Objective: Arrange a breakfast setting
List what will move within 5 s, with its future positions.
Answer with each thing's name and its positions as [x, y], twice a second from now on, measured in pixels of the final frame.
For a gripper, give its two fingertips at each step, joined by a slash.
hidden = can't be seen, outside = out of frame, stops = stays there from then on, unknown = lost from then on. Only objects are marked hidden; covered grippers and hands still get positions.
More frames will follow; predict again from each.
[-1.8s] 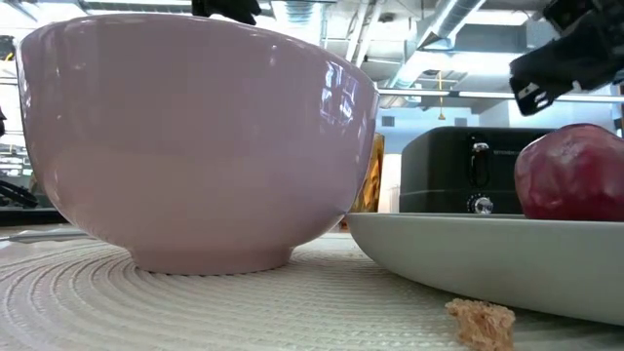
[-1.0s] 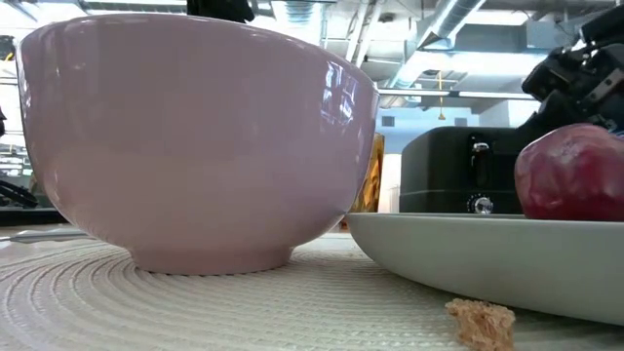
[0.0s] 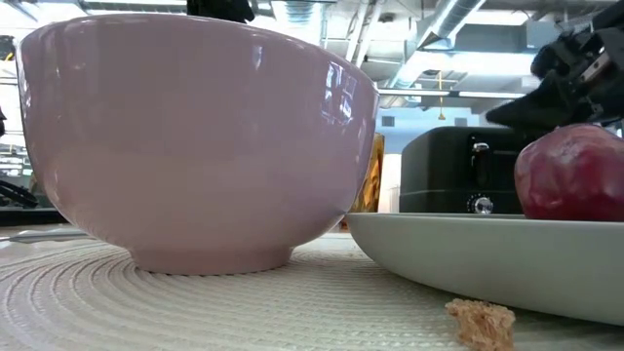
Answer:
robot's left gripper: [255, 21]/[259, 12] [255, 16]/[260, 5] [254, 15]/[259, 4] [222, 11]/[227, 5] [156, 2]/outside [131, 30]/[135, 18] [145, 80]/[157, 65] [132, 103]/[169, 77] [129, 96]/[171, 81] [132, 96]/[175, 86] [144, 103]/[187, 96]
robot's right gripper: [485, 112]/[484, 113] [488, 134]/[487, 135] stops

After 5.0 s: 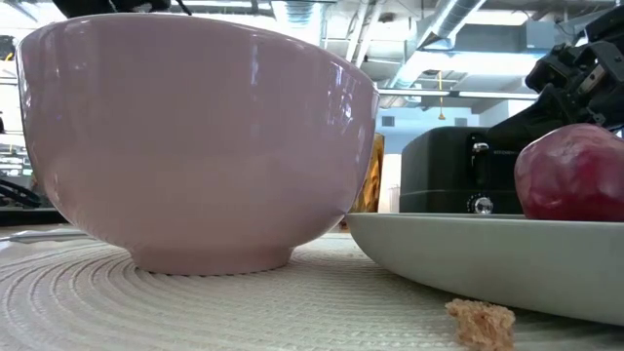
robot's left gripper: [144, 103]/[187, 96] [144, 118]/[190, 117] [145, 112]/[189, 110] [143, 117]/[189, 113] [145, 113]/[189, 111] [150, 106]/[193, 105] [147, 128]/[190, 126] [161, 123]/[189, 122] [170, 123]/[181, 123] [173, 100]/[183, 99] [173, 74]/[178, 71]

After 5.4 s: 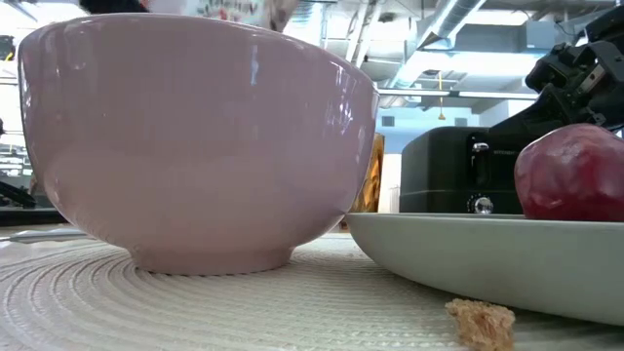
white and orange cereal package: [219, 39] [212, 30] [205, 21] [202, 13] [213, 12] [224, 10] [236, 11] [249, 12] stops
robot's left gripper: [172, 27]/[171, 23] outside outside outside outside outside outside outside outside outside outside

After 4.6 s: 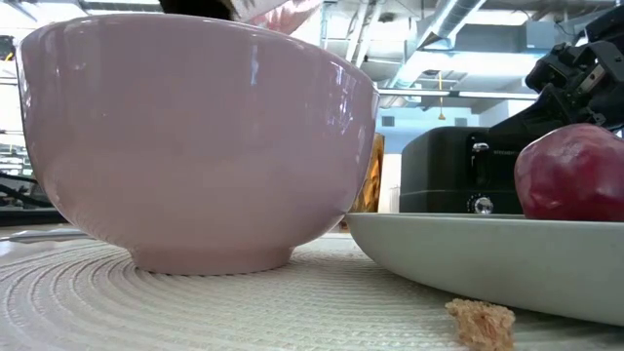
white and orange cereal package: [244, 12] [252, 12] [267, 13] [261, 14] [258, 14] [261, 14] [258, 14] [276, 15] [253, 14] [224, 12] [245, 12]

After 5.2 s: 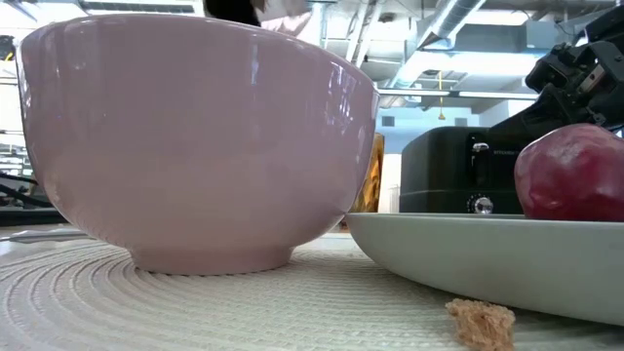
white and orange cereal package: [258, 13] [246, 12] [247, 12] [251, 12] [274, 14] [265, 15] [234, 12] [219, 15] [200, 29] hidden hidden
robot's left gripper: outside outside outside outside outside outside outside outside [173, 6]/[181, 5] [158, 58]/[168, 57] [149, 97]/[160, 95]

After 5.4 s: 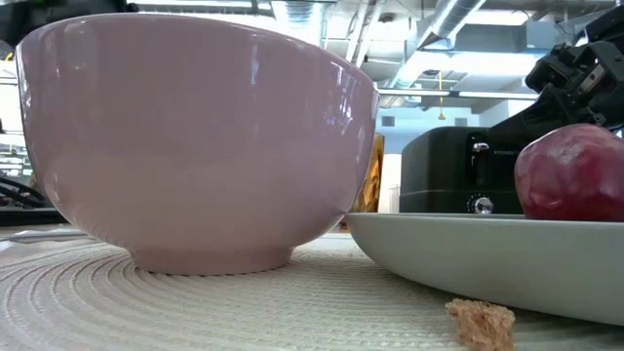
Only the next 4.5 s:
robot's left gripper: [145, 107]/[157, 105] [140, 115]/[158, 114] [133, 122]/[154, 119] [138, 121]/[159, 120] [138, 125]/[161, 124] [136, 124]/[161, 120] [137, 120]/[161, 115] [144, 122]/[167, 118] [148, 119]/[170, 116] [147, 121]/[177, 115]

